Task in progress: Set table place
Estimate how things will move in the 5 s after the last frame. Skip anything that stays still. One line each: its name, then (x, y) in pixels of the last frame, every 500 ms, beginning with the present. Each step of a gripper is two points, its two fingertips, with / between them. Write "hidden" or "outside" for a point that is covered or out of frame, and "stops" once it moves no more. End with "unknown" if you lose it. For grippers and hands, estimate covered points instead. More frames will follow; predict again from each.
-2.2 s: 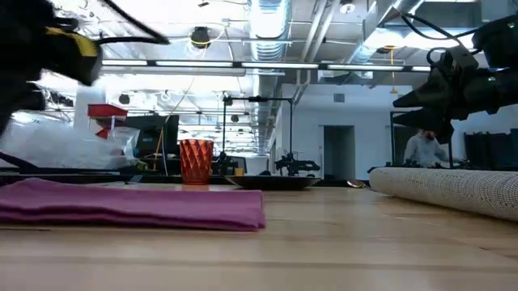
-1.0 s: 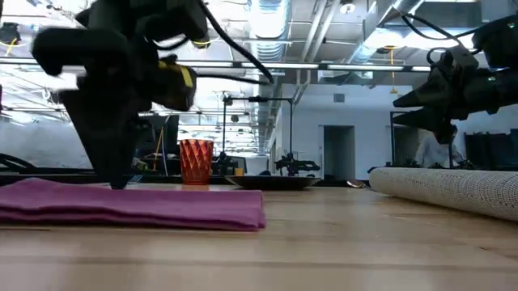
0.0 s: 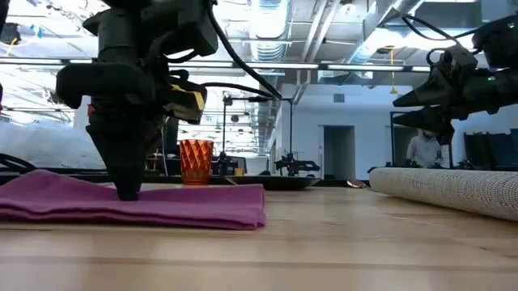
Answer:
purple cloth napkin: (126, 203) (140, 163) (128, 102) (112, 77) (164, 121) (196, 163) (165, 194) (200, 184) (165, 191) (159, 189) (157, 188)
left gripper: (128, 200)/(129, 198) (147, 121)/(149, 119) (154, 49)/(157, 48) outside outside (159, 124)/(164, 125) (171, 180)/(175, 179) (188, 164)/(192, 164) (150, 184)/(156, 184) (145, 183)/(152, 184) (172, 169)/(180, 169)

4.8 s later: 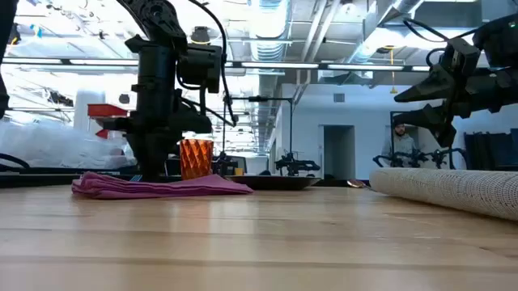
left gripper: (147, 181)/(155, 182) (208, 151)/(217, 150) (201, 162)/(210, 158) (193, 172)/(202, 171) (197, 174)/(205, 173) (199, 170)/(205, 168) (202, 170)/(209, 168) (206, 173)/(215, 172) (209, 185)/(217, 185) (208, 174)/(213, 174) outside

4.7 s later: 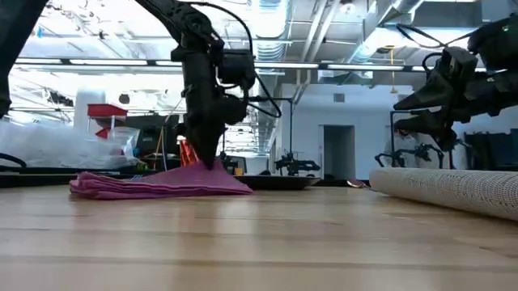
purple cloth napkin: (163, 184) hidden hidden hidden (77, 149) (63, 161) (49, 176) (45, 185) (42, 189) stops
left gripper: (208, 170)/(211, 169) outside outside outside (94, 89)/(101, 89) (81, 118)/(87, 118) (63, 150)/(70, 149) (55, 168)/(62, 168) (79, 138)/(92, 142) (108, 141)/(122, 142) (124, 151)/(137, 150)
right gripper: (393, 107)/(393, 125) (393, 109)/(394, 128) (393, 112)/(394, 130) (393, 113)/(394, 132) (393, 113)/(394, 132) (395, 110)/(394, 131) (400, 104)/(396, 129) (407, 99)/(399, 124) (403, 103)/(397, 126) stops

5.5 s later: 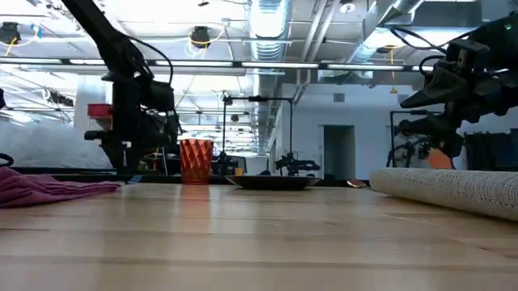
blue metal fork: (118, 182) (120, 182) (118, 180) (100, 158) (82, 136) (59, 139) (46, 153) (36, 169) (34, 177) stops
left gripper: (120, 173)/(132, 173) (123, 185)/(129, 185) (117, 182)/(122, 182) (103, 162)/(108, 161) (88, 142)/(94, 141) (66, 145)/(73, 145) (50, 158)/(58, 158) (39, 172)/(47, 172) (38, 171)/(53, 171) (153, 119)/(164, 115) (199, 99)/(206, 95)
right gripper: (400, 105)/(398, 128) (400, 105)/(398, 128) (400, 105)/(398, 128) (400, 105)/(399, 128) (400, 105)/(400, 128) (400, 105)/(400, 128) (400, 105)/(400, 128) (400, 105)/(400, 128) (400, 104)/(400, 128) (398, 107)/(397, 130) (408, 141)/(414, 159)

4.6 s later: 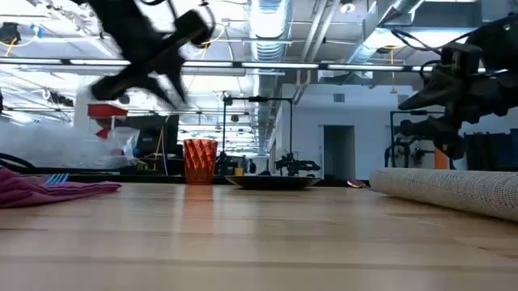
rolled beige woven placemat: (450, 189) (450, 189) (448, 190) (446, 190) (444, 191) (430, 191) (413, 192) (406, 192) stops
left gripper: (176, 109)/(186, 103) (205, 97)/(210, 93) (208, 93)/(212, 89) (204, 90)/(209, 86) (201, 88)/(205, 84) (209, 80)/(213, 76) (220, 71)/(224, 67) (263, 79)/(266, 74) (315, 95)/(317, 90) (318, 97)/(321, 91) (320, 98)/(324, 93)
right gripper: (397, 107)/(397, 130) (410, 150)/(418, 166) (408, 166)/(419, 176) (401, 174)/(414, 181) (395, 183)/(410, 185) (361, 173)/(375, 177) (320, 157)/(333, 165) (348, 153)/(358, 158) (409, 158)/(417, 157) (420, 174)/(428, 173) (428, 186)/(436, 186)

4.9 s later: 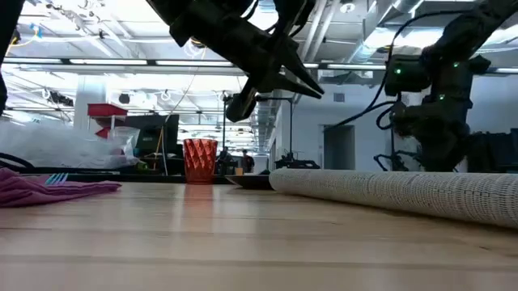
left gripper: (321, 98)/(324, 92) (319, 100)/(323, 94) (318, 101)/(322, 95) (317, 102)/(321, 97) (312, 108)/(316, 103) (308, 112)/(312, 106) (306, 115)/(311, 108) (306, 115)/(311, 108) (302, 119)/(308, 113) (295, 141)/(301, 137) (297, 163)/(303, 158)
right gripper: (429, 186)/(437, 186) (424, 188)/(432, 188) (421, 189)/(428, 189) (420, 189)/(426, 189) (417, 190)/(422, 190) (416, 190)/(421, 190) (405, 188)/(409, 188) (399, 188)/(404, 188) (400, 189)/(405, 189) (392, 188)/(397, 188) (392, 189)/(397, 189)

